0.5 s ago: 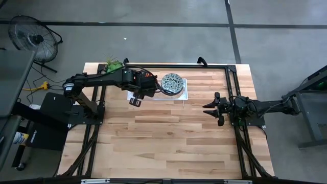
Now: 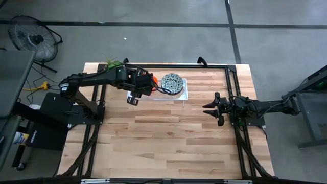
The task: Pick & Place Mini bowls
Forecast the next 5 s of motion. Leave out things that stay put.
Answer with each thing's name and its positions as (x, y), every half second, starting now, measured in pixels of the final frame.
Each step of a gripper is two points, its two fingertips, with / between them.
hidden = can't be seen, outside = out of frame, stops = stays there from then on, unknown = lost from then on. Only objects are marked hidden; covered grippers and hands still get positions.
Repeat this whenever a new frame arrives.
left gripper: (151, 80)/(149, 88) (150, 76)/(150, 84) (149, 73)/(151, 80) (147, 72)/(150, 79) (144, 77)/(146, 82) (146, 83)/(148, 89) (145, 82)/(147, 88) (147, 84)/(149, 91) (138, 86)/(139, 93) (129, 88)/(130, 95) (121, 91)/(123, 97)

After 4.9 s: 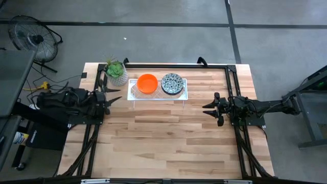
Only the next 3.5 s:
left gripper: (121, 90)/(123, 97) (123, 94)/(124, 100) (125, 97)/(126, 104) (127, 101)/(128, 107) (129, 104)/(129, 110) (129, 106)/(129, 112) (129, 108)/(129, 114) (129, 110)/(129, 116)

